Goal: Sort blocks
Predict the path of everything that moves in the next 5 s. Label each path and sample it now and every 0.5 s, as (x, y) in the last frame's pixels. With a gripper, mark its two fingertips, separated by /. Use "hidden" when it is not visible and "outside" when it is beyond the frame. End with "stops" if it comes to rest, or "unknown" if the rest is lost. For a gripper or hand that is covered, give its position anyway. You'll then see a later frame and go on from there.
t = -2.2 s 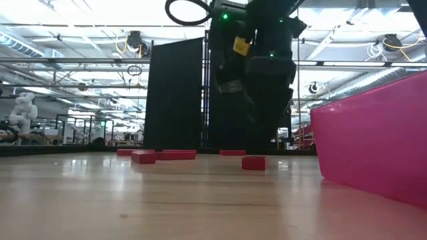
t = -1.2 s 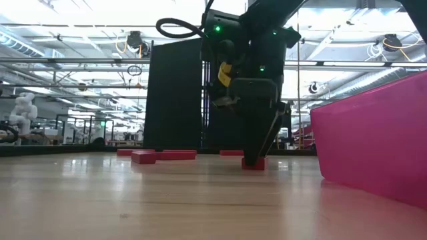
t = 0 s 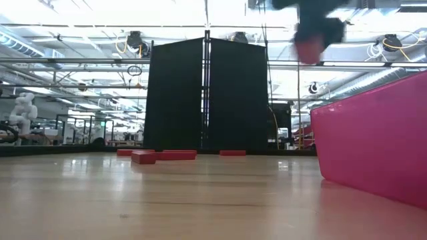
right gripper: (312, 51)/(306, 52) (375, 84)/(362, 84) (425, 105)/(406, 105) (392, 79)/(378, 78) (268, 70)/(275, 66) (237, 107)/(241, 108) (223, 137)/(228, 137) (226, 145)/(231, 145) (228, 144)/(233, 144) (230, 137)/(234, 137) (233, 143)/(234, 142)

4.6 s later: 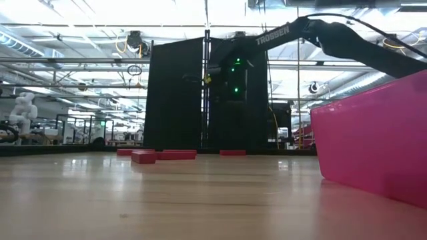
right gripper: (231, 136)/(235, 136) (234, 144)/(234, 143) (227, 146)/(226, 145) (197, 131)/(203, 132) (232, 143)/(239, 142) (242, 125)/(248, 125) (238, 95)/(245, 95) outside outside outside outside
left gripper: outside outside outside outside outside outside (149, 29)/(148, 27) (190, 78)/(192, 75) (232, 126)/(237, 123) (247, 143)/(253, 141) (226, 144)/(233, 143)

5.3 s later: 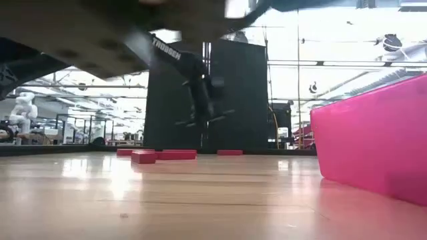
red block: (230, 153) (230, 153) (230, 153) (229, 155) (232, 154) (232, 154) (232, 154) (232, 154) (231, 154) (230, 155) (242, 120)
red block: (135, 153) (135, 153) (135, 153) hidden (124, 153) stops
red block: (179, 153) (179, 153) (179, 153) hidden (85, 154) hidden hidden hidden hidden hidden hidden
right gripper: outside outside outside outside outside outside (230, 106)/(238, 105) (224, 147)/(233, 147) (225, 151)/(233, 150) (226, 155)/(232, 153) (242, 122)/(244, 120)
left gripper: (206, 147)/(213, 145) (207, 146)/(214, 144) (225, 141)/(232, 138) (215, 152)/(221, 150) (175, 139)/(181, 139) (191, 89)/(197, 88) outside outside outside outside outside

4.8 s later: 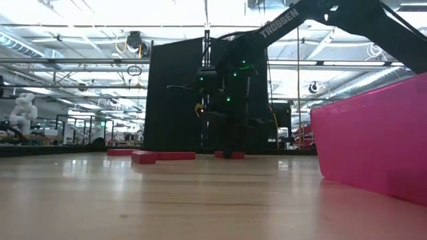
red block: (230, 155) (260, 68) (327, 45) (369, 54) (378, 54) (376, 62) (378, 62) (377, 61) (374, 63) hidden hidden
red block: hidden hidden hidden hidden hidden hidden (11, 159) (46, 159) (92, 159) stops
right gripper: (227, 157)/(232, 155) (264, 70)/(262, 67) (333, 47)/(326, 44) (375, 56)/(366, 52) (385, 55)/(374, 53) (384, 63)/(373, 60) (386, 63)/(375, 60) (386, 62)/(374, 59) (388, 61)/(372, 64) (408, 47)/(378, 81) (373, 56)/(357, 77)
left gripper: outside (83, 48)/(81, 45) (45, 64)/(43, 61) outside outside outside (11, 151)/(7, 148) (63, 138)/(59, 135) (131, 121)/(128, 119) (130, 120)/(126, 119) (127, 123)/(124, 122)

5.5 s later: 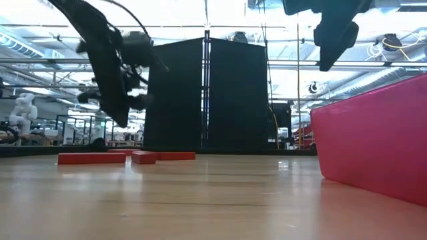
red block: (143, 157) (143, 157) (139, 158) (130, 159) (127, 159) stops
red block: (175, 156) (175, 156) (175, 156) (182, 157) (187, 157) (187, 157) (185, 157) (183, 157) (180, 157) (190, 157) (201, 157)
red block: (124, 153) (134, 154) (136, 155) (149, 158) (159, 159) stops
red block: (92, 159) (92, 159) (88, 159) (71, 159) (63, 159) stops
right gripper: (324, 71)/(328, 67) (327, 71)/(330, 67) (318, 70)/(322, 67) (271, 64)/(271, 59) (222, 79)/(219, 74) (201, 120)/(203, 117) (199, 151)/(192, 147) (195, 158)/(182, 154) (186, 157)/(177, 154) (189, 152)/(187, 149) (191, 147)/(198, 143)
left gripper: (124, 127)/(121, 125) (138, 144)/(134, 142) (150, 153)/(144, 151) (183, 114)/(178, 111) (167, 45)/(164, 42) (131, 15)/(129, 13) (121, 20)/(118, 18) (119, 24)/(117, 22) stops

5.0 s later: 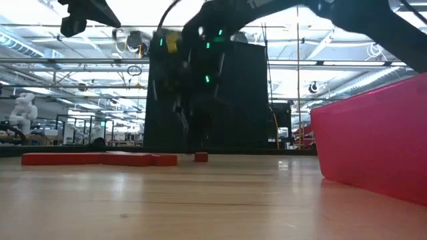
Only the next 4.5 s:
red block: (201, 157) (201, 157) (201, 157) (204, 157) (217, 142) (278, 64) hidden hidden hidden hidden
right gripper: (191, 147)/(198, 143) (180, 128)/(187, 125) (185, 143)/(206, 141) (189, 160)/(212, 159) (212, 146)/(221, 143) (279, 67)/(278, 63) (336, 71)/(328, 68) (388, 100)/(372, 97) (330, 67)/(329, 64) (215, 71)/(237, 76)
left gripper: (120, 27)/(117, 25) (119, 27)/(117, 25) (119, 28)/(116, 26) (116, 29)/(113, 27) (116, 30)/(113, 28) (93, 32)/(90, 30) (89, 43)/(87, 41) (92, 57)/(89, 55) (99, 77)/(97, 75) (95, 75)/(92, 73)

